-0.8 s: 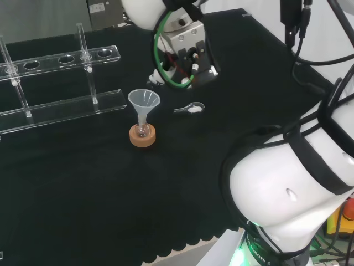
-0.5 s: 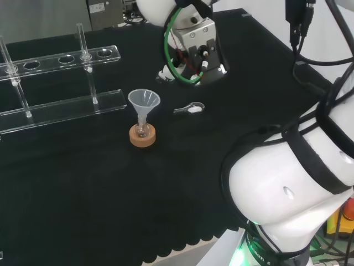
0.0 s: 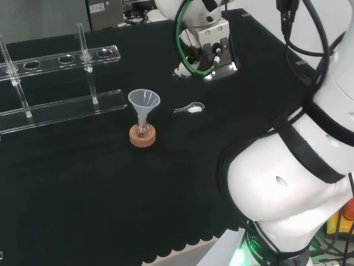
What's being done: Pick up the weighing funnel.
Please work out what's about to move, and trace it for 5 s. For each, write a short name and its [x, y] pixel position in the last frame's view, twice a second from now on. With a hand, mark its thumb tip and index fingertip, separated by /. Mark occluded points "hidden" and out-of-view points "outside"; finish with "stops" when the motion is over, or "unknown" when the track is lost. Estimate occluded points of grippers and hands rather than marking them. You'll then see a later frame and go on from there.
five-fingered robot hand: [175, 76]/[189, 58] [188, 79]/[200, 60] [192, 91]/[203, 72] [195, 101]/[205, 82] [195, 108]/[205, 88] [194, 112]/[204, 92] [194, 114]/[202, 94] [193, 115]/[201, 96] [193, 116]/[201, 98] [193, 117]/[200, 99] [192, 117]/[198, 101]

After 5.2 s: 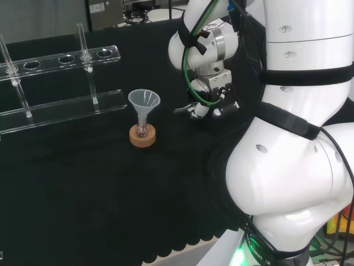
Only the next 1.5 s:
clear glass weighing funnel: [190, 108] [191, 105] [192, 101] [193, 98]
five-fingered robot hand: [192, 117]/[197, 102] [193, 113]/[198, 99] [193, 110]/[198, 96] [194, 106]/[199, 93]

